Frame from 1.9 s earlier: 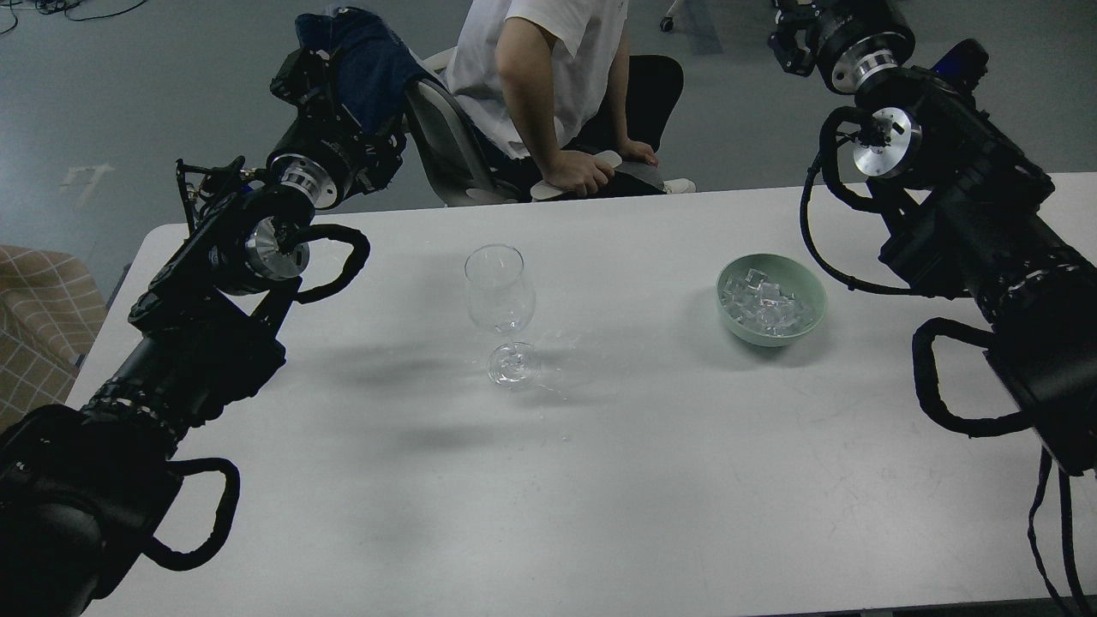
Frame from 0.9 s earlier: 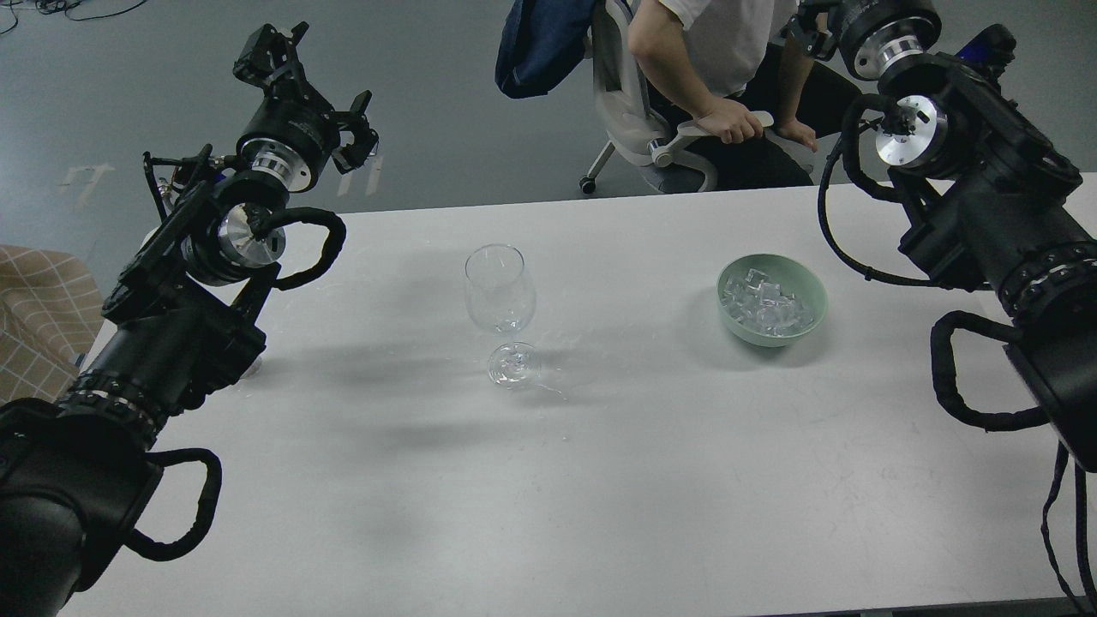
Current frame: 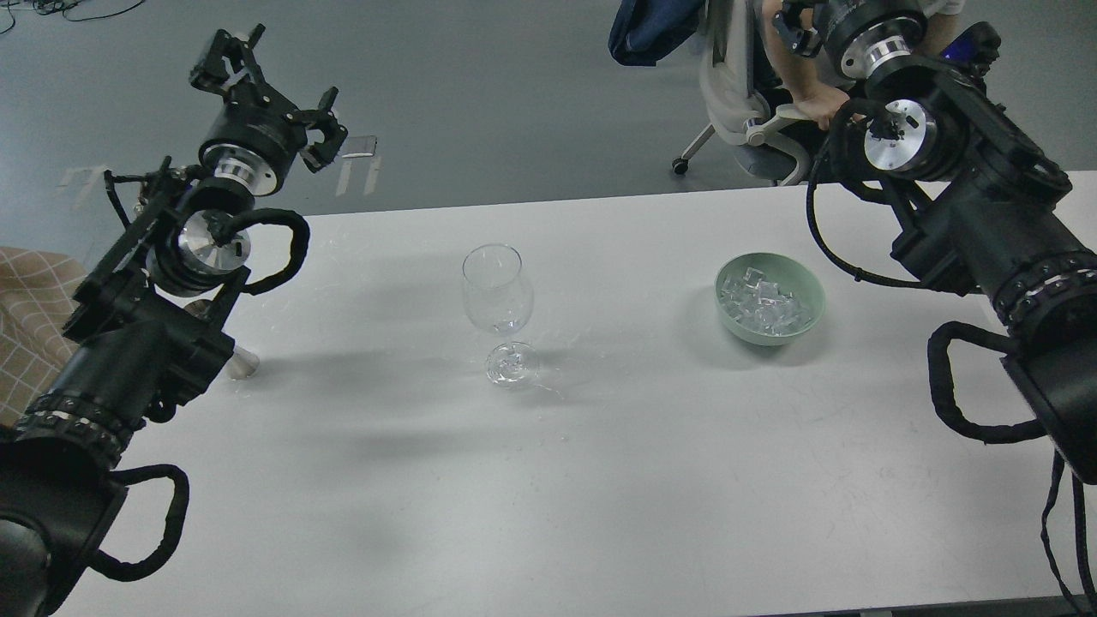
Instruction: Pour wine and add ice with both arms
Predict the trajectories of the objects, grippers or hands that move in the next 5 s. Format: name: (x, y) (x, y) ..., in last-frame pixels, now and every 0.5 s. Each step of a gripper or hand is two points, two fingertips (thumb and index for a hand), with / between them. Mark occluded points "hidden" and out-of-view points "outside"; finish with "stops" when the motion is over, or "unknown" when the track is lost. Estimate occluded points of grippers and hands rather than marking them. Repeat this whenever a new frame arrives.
steel jigger: (221, 339) (221, 339) (221, 339) (221, 339) (221, 339) (221, 339) (224, 335) (224, 333) (219, 333) (214, 330) (205, 320)
left robot hand: (333, 89)/(261, 26) (289, 165)/(208, 118) (246, 241)/(155, 210) (206, 315)/(117, 301) (207, 357)/(149, 351) (222, 350)/(173, 345) (235, 338)/(191, 335) (242, 329)/(198, 330) (237, 316)/(187, 327) (232, 306)/(182, 322) (223, 296)/(176, 314)
right robot hand: (785, 5)/(836, 0) (794, 10)/(847, 0) (804, 14)/(858, 0) (814, 20)/(874, 0) (832, 37)/(892, 0) (852, 47)/(914, 1) (873, 54)/(937, 3) stops
robot's left gripper: (260, 32)/(328, 89) (166, 27)/(261, 71) (92, 157)/(196, 191) (123, 306)/(198, 318) (152, 357)/(202, 362) (178, 352)/(223, 356) (193, 341)/(233, 344) (203, 335)/(242, 338) (197, 318)/(236, 320) (197, 306)/(228, 308) (196, 301)/(224, 302)
robot's right gripper: outside outside outside/(803, 7) outside/(815, 20) outside/(830, 32) outside/(844, 48) outside/(877, 48) stops

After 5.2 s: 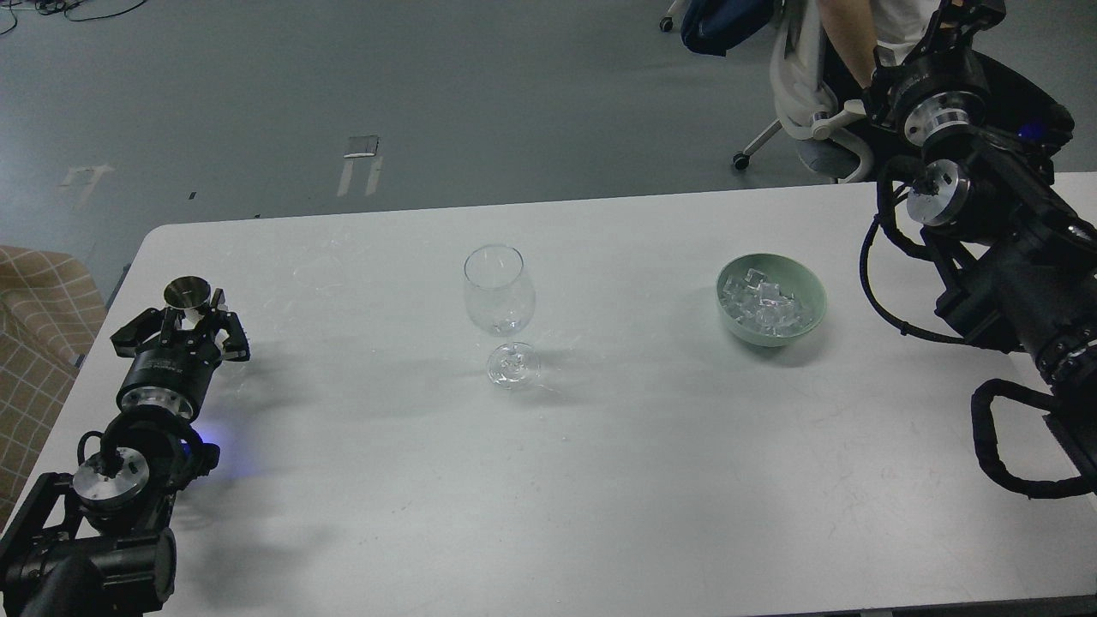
steel jigger: (201, 315) (194, 277) (199, 225) (257, 179) (346, 166) (399, 175) (426, 190) (443, 213) (445, 219) (442, 221) (435, 222)
left robot hand: (219, 291)/(173, 310) (217, 260)/(174, 279) (224, 215)/(182, 236) (286, 173)/(242, 193) (375, 162)/(330, 179) (426, 171)/(383, 185) (440, 205)/(408, 189) (450, 223)/(422, 204) (449, 229)/(426, 207) (445, 233)/(424, 208) (436, 234)/(419, 207)
right robot hand: (878, 55)/(943, 3) (878, 55)/(943, 4) (878, 56)/(945, 5) (886, 52)/(954, 2) (901, 66)/(971, 3) (910, 74)/(980, 3) (912, 74)/(982, 3) (917, 72)/(989, 2) stops
robot's left gripper: (192, 294)/(219, 295) (195, 263)/(216, 265) (198, 214)/(219, 216) (257, 173)/(277, 177) (361, 157)/(380, 165) (407, 164)/(425, 173) (430, 172)/(447, 184) (446, 192)/(461, 207) (443, 202)/(457, 217) (443, 201)/(456, 217) (432, 198)/(444, 213)
robot's right gripper: outside/(879, 49) outside/(879, 53) outside/(879, 51) outside/(888, 46) outside/(900, 61) outside/(911, 68) outside/(912, 66) outside/(919, 64) stops

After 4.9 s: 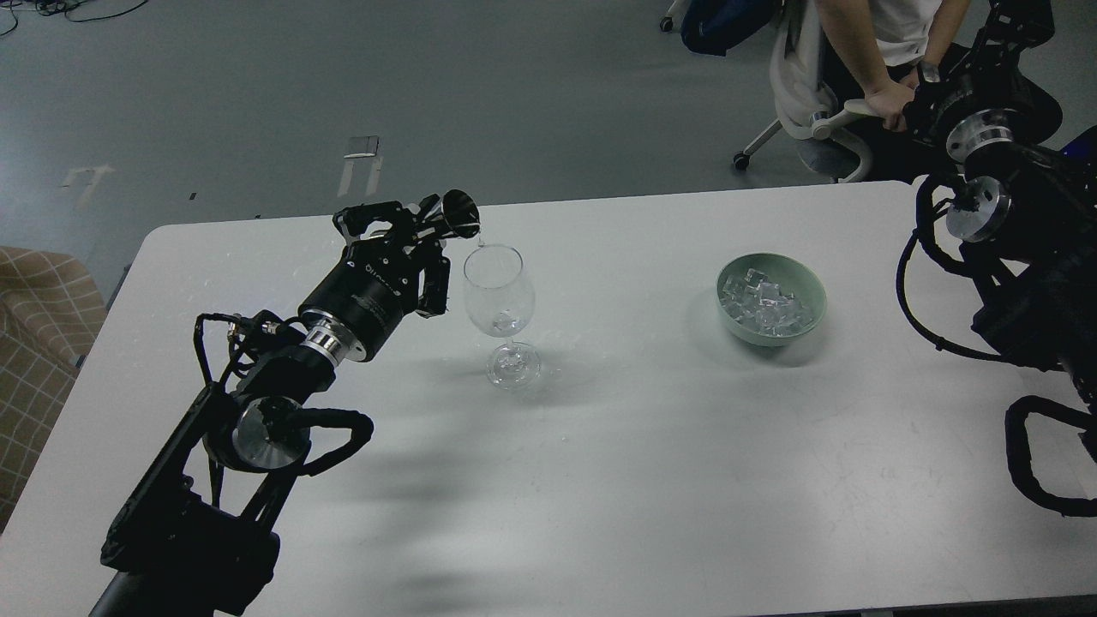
steel jigger: (435, 223) (435, 215) (434, 207) (432, 199) (421, 183) (414, 144) (405, 125) (352, 152) (265, 210) (274, 257) (236, 257)
left robot hand: (437, 235)/(418, 209) (432, 226)/(423, 194) (426, 217)/(428, 179) (421, 209)/(428, 168) (411, 191)/(418, 146) (399, 151)/(409, 98) (385, 130)/(402, 69) (343, 164)/(343, 111) (280, 218)/(246, 208) (291, 265)/(255, 260) (253, 246)/(217, 261)
right robot hand: (920, 70)/(994, 2) (922, 69)/(996, 2) (923, 68)/(998, 2) (924, 67)/(999, 2) (924, 67)/(999, 2) (924, 67)/(999, 2) (924, 67)/(999, 2) (927, 76)/(997, 4) (928, 97)/(994, 22) (933, 117)/(998, 45) (939, 124)/(1003, 49)
robot's left gripper: (434, 198)/(447, 213) (427, 190)/(439, 206) (427, 177)/(438, 193) (423, 166)/(432, 183) (414, 140)/(421, 156) (404, 93)/(409, 111) (399, 59)/(399, 76) (336, 105)/(348, 123) (267, 189)/(286, 199) (273, 245)/(290, 250) (233, 247)/(251, 247)
robot's right gripper: outside/(923, 64) outside/(923, 63) outside/(926, 62) outside/(928, 61) outside/(926, 62) outside/(928, 62) outside/(927, 62) (992, 2)/(929, 72) (988, 27)/(928, 94) (991, 49)/(934, 116) (1000, 53)/(945, 120)

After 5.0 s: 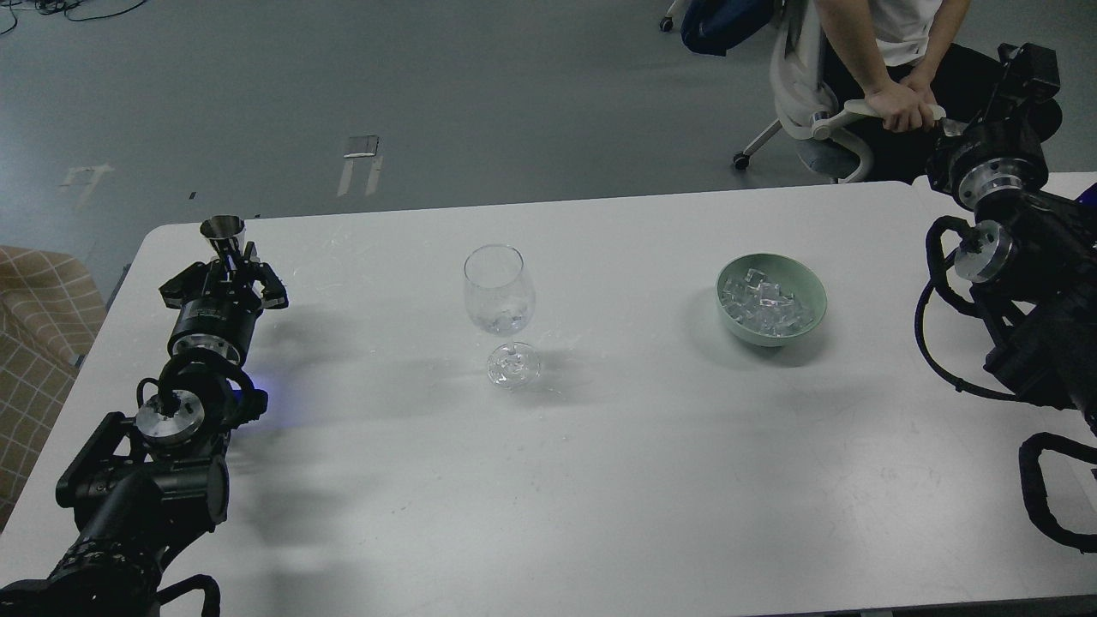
steel jigger: (235, 255) (260, 284) stops
left robot hand: (252, 245)/(216, 260) (278, 257)/(235, 273) (278, 255)/(228, 273) (286, 225)/(230, 223) (264, 151)/(179, 139) (308, 127)/(231, 73) (323, 123)/(257, 56) (332, 116)/(266, 49) (333, 115)/(265, 49) (330, 112)/(260, 47) (320, 109)/(244, 46)
right robot hand: (939, 123)/(1003, 48) (938, 132)/(1003, 60) (938, 132)/(1003, 60) (948, 123)/(1018, 51) (970, 86)/(1037, 7) (960, 21)/(995, 0) (833, 190)/(822, 166) (776, 280)/(761, 256) (763, 303)/(750, 281) stops
robot's left gripper: (233, 246)/(250, 246) (245, 260)/(279, 260) (237, 258)/(279, 258) (231, 229)/(288, 231) (180, 150)/(259, 159) (230, 76)/(302, 126) (262, 61)/(320, 123) (263, 52)/(325, 114) (260, 53)/(325, 113) (260, 54)/(326, 113) (239, 50)/(310, 106)
robot's right gripper: (1000, 53)/(944, 120) (998, 65)/(944, 131) (999, 63)/(944, 129) (1010, 57)/(954, 124) (1030, 21)/(969, 92) outside/(951, 0) (790, 180)/(846, 161) (770, 271)/(816, 253) (750, 298)/(789, 284) (750, 294)/(784, 282) (750, 290)/(781, 279)

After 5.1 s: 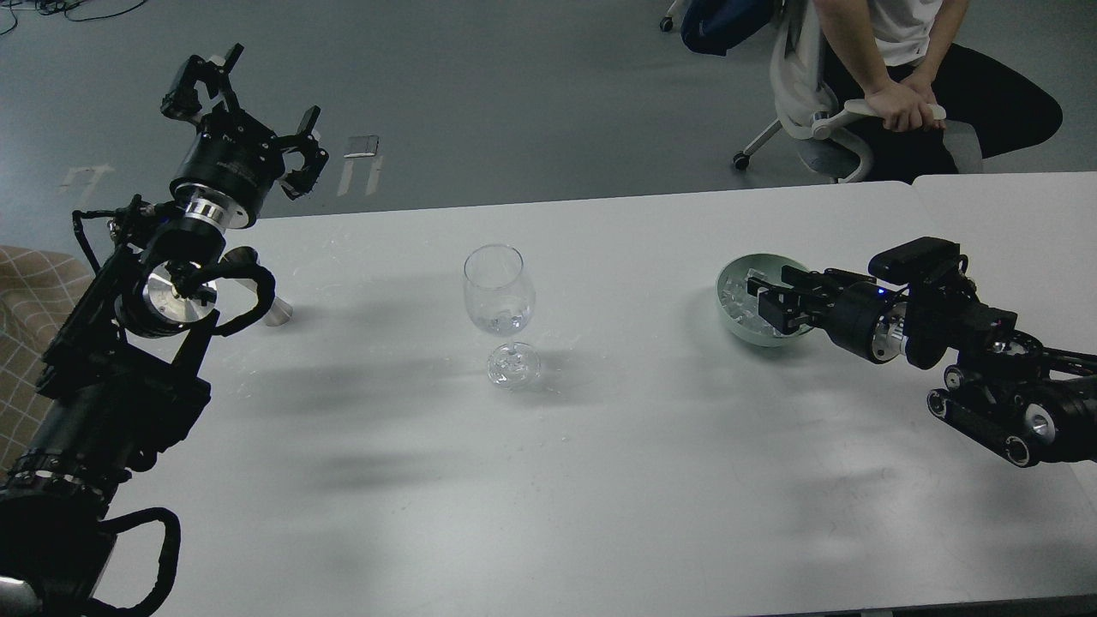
clear ice cube: (759, 295) (759, 295) (759, 295) (761, 295) (765, 285) (733, 238) (627, 180) (497, 234) (486, 243) (476, 250) (479, 263)
left robot hand: (317, 108)/(240, 46) (319, 111)/(243, 48) (316, 111)/(240, 48) (313, 113)/(236, 50) (311, 115)/(234, 53) (306, 113)/(228, 51) (290, 106)/(211, 44) (265, 101)/(183, 39) (264, 99)/(182, 38) (260, 97)/(178, 36) (244, 95)/(158, 32)
right robot hand: (761, 303)/(749, 283) (764, 310)/(751, 295) (759, 306)/(746, 291) (762, 305)/(748, 290) (768, 293)/(755, 277) (738, 245)/(721, 226) (634, 187)/(610, 167) (506, 243)/(477, 222) (495, 250)/(466, 231) (485, 257)/(456, 238) (481, 256)/(453, 235)
human hand on the left: (932, 111)/(920, 127) (932, 111)/(920, 127) (932, 111)/(920, 127) (932, 111)/(920, 127) (932, 111)/(920, 127) (932, 111)/(920, 127) (943, 111)/(931, 126) (1018, 105)/(1008, 122) outside outside outside
robot's left gripper: (239, 51)/(310, 107) (241, 54)/(312, 110) (238, 54)/(309, 110) (235, 54)/(306, 110) (233, 60)/(304, 115) (228, 57)/(299, 112) (200, 47)/(275, 103) (183, 45)/(260, 100) (179, 43)/(256, 100) (174, 41)/(252, 97) (157, 38)/(237, 95)
robot's right gripper: (750, 291)/(782, 280) (754, 303)/(779, 295) (749, 299)/(771, 291) (750, 300)/(769, 294) (762, 296)/(762, 296) (751, 215)/(752, 215) (595, 173)/(596, 173) (473, 232)/(474, 230) (462, 241)/(465, 238) (461, 251)/(476, 238) (456, 255)/(487, 229)

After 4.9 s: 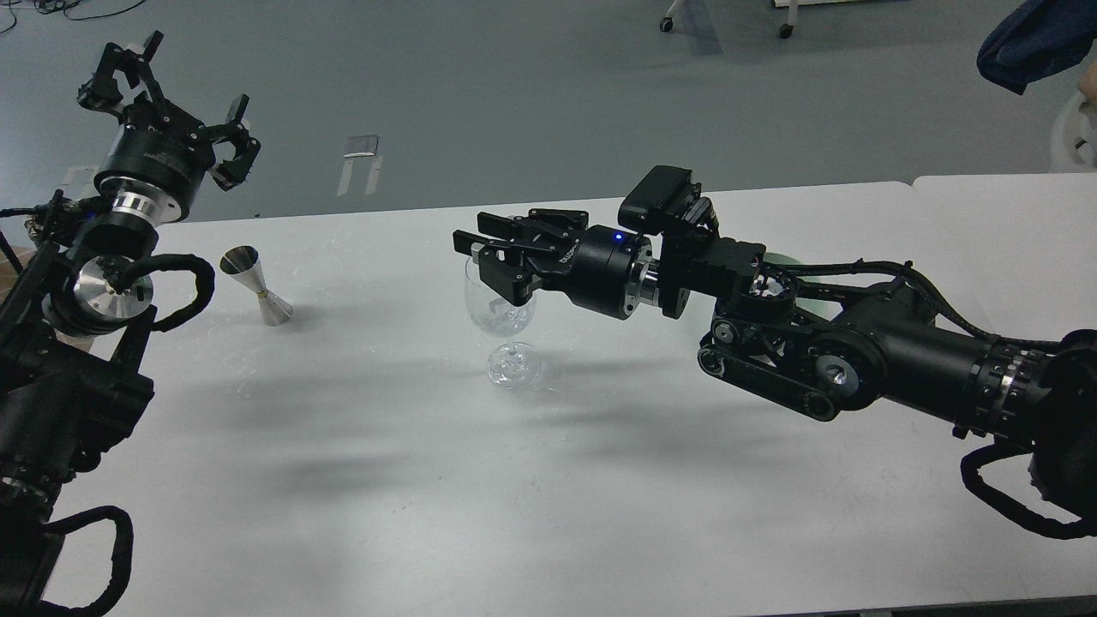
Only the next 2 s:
clear ice cube: (475, 252) (500, 315) stops
left robot hand: (245, 96)/(159, 33) (252, 89)/(163, 29) (282, 83)/(190, 25) (326, 99)/(241, 46) (358, 99)/(276, 48)
right robot hand: (482, 259)/(454, 238) (517, 171)/(507, 155) (621, 6)/(651, 0) (729, 23)/(784, 0) (770, 67)/(847, 7)
robot's left gripper: (158, 38)/(237, 95) (139, 32)/(226, 86) (187, 30)/(272, 82) (243, 55)/(321, 103) (282, 53)/(357, 100)
robot's right gripper: (458, 252)/(483, 232) (452, 154)/(507, 128) outside outside/(734, 39) (840, 8)/(770, 66)

